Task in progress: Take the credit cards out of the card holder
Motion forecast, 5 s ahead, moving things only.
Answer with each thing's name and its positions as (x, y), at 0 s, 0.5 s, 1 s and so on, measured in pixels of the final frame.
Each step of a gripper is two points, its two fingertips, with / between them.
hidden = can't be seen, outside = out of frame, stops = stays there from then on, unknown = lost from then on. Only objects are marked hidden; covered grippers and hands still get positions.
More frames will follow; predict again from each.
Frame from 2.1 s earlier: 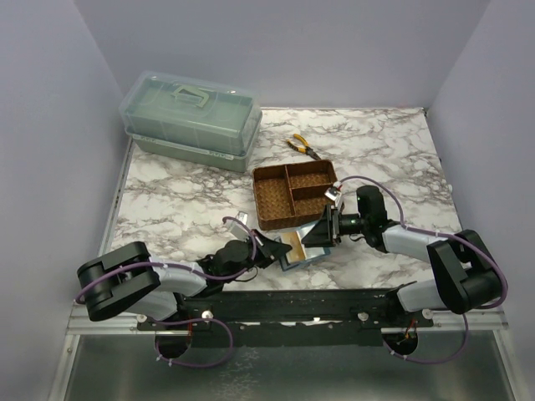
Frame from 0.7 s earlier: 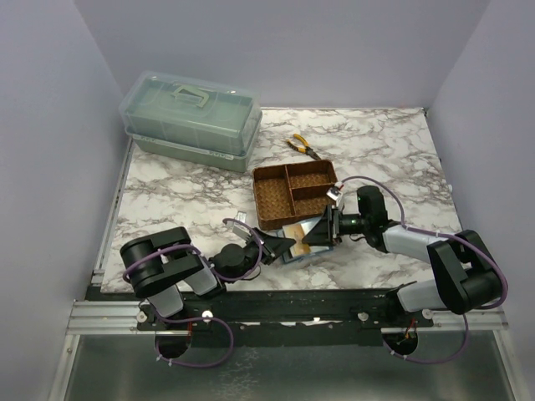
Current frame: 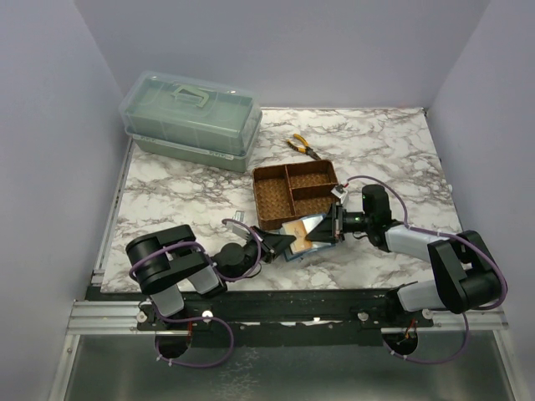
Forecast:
blue card holder: (308, 237) (311, 233) (314, 230) (314, 230) (314, 230) (310, 232) (304, 238) (302, 243) (301, 249) stops
gold credit card: (298, 236) (302, 232) (304, 229) (304, 229) (305, 229) (309, 229) stops
left gripper: (296, 238)/(293, 242) (297, 240)/(294, 245) (299, 242)/(295, 246) (301, 240)/(297, 244) (301, 240)/(297, 244) (295, 243)/(292, 247) (290, 246)/(287, 249) (290, 249)/(287, 252) (293, 250)/(289, 253) (292, 245)/(289, 250) (292, 236)/(285, 246)
right gripper: (305, 237)/(308, 241) (309, 234)/(313, 237) (313, 231)/(316, 234) (313, 231)/(316, 234) (313, 230)/(317, 233) (316, 228)/(320, 232) stops

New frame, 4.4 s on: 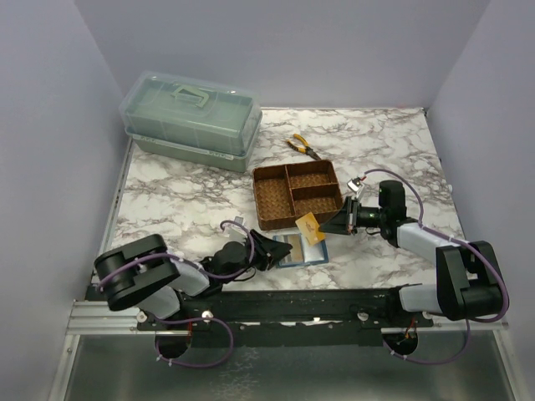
gold credit card: (309, 228) (309, 227) (309, 227) (309, 226) (309, 226) (312, 227) (310, 228) (308, 231) (300, 221) (282, 194) hidden
left gripper: (293, 246)/(289, 251) (292, 238)/(286, 247) (291, 230)/(282, 243) (298, 225)/(289, 239) (303, 226)/(296, 237) (309, 229)/(305, 234) (311, 228)/(308, 232) (309, 230)/(306, 234) (301, 220)/(298, 223) (283, 193)/(280, 197) (274, 186)/(271, 188)
right gripper: (318, 228)/(321, 231) (318, 227)/(321, 231) (318, 227)/(321, 230) (318, 226)/(321, 230) (318, 226)/(321, 230) (319, 226)/(322, 230) (319, 226)/(322, 230) (319, 226)/(322, 231) (326, 219)/(326, 227) (344, 205)/(336, 220) (352, 203)/(342, 220)

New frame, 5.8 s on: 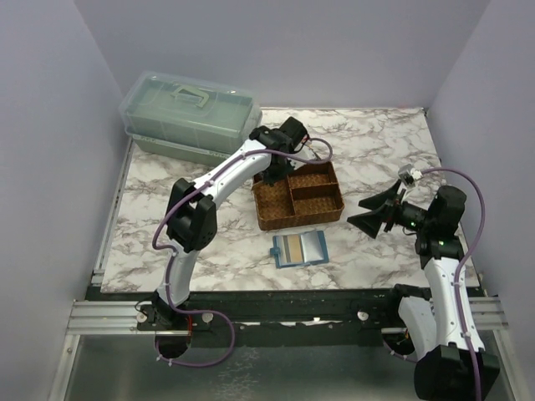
left gripper: (271, 184)/(268, 183) (271, 185)/(269, 184) (272, 186)/(270, 185) (273, 187)/(270, 186) (273, 184)/(271, 183) (273, 180)/(270, 179) (275, 178)/(268, 177) (278, 175)/(267, 174) (282, 168)/(267, 167) (277, 160)/(260, 160) (253, 167)/(270, 190)

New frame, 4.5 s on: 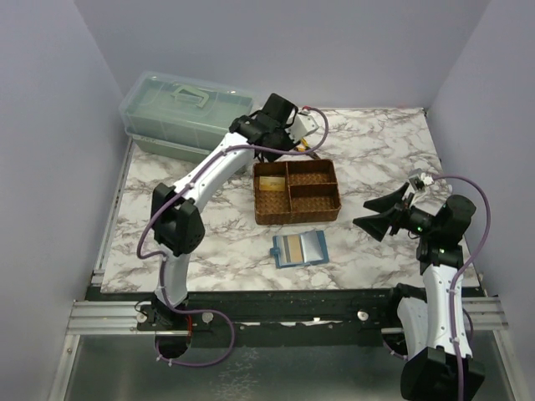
left gripper: (277, 160)/(260, 160) (253, 167)/(270, 190) (222, 190)/(262, 211) (248, 209)/(281, 236) (266, 222)/(295, 250) (267, 225)/(297, 250) (263, 227)/(293, 251) (260, 228)/(291, 250) (255, 231)/(285, 251) (251, 232)/(279, 252) (248, 232)/(276, 252)
right gripper: (364, 204)/(353, 221) (364, 204)/(354, 220) (364, 204)/(354, 219) (366, 202)/(355, 216) (362, 200)/(353, 215) (331, 214)/(326, 225) (315, 237)/(312, 247) (310, 242)/(311, 254) (303, 249)/(304, 263) (289, 252)/(290, 266) (285, 251)/(287, 265)

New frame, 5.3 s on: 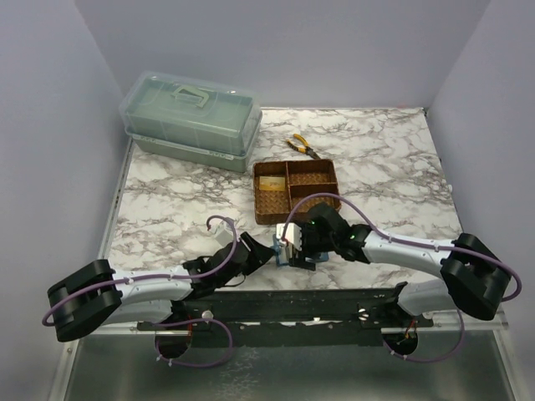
left gripper: (245, 232)/(275, 251) (254, 228)/(282, 249) (260, 224)/(288, 246) (263, 222)/(292, 243) (268, 225)/(293, 248) (272, 226)/(294, 248) (276, 227)/(295, 248) (276, 226)/(296, 247) (274, 221)/(299, 244) (275, 216)/(305, 240) (275, 217)/(303, 241)
right gripper: (288, 251)/(290, 265) (297, 244)/(297, 258) (302, 240)/(302, 253) (302, 239)/(304, 254) (303, 237)/(305, 252) (301, 235)/(304, 252) (301, 234)/(304, 251) (302, 232)/(305, 251) (303, 231)/(306, 249) stops

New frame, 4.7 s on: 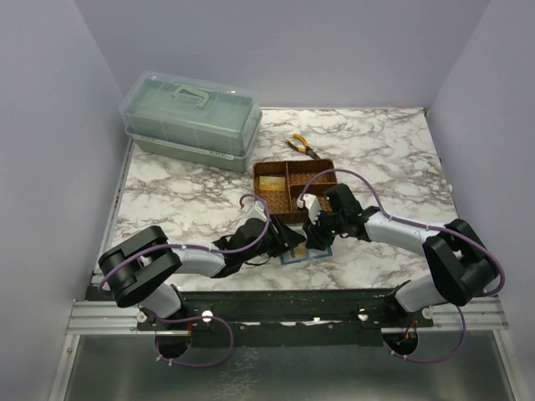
left gripper: (275, 216)/(306, 239) (275, 218)/(301, 242) (279, 220)/(300, 241) (283, 225)/(299, 244) (286, 228)/(298, 246) (282, 219)/(301, 240) (281, 215)/(304, 238) (285, 212)/(311, 238) (291, 210)/(317, 237) (293, 210)/(319, 237) (287, 212)/(316, 238)
right gripper: (304, 229)/(307, 247) (304, 228)/(307, 247) (304, 228)/(307, 246) (304, 228)/(307, 246) (304, 228)/(307, 246) (304, 228)/(307, 246) (307, 226)/(308, 244) (315, 220)/(312, 237) (321, 214)/(316, 232) (323, 211)/(317, 232) (324, 209)/(313, 232)

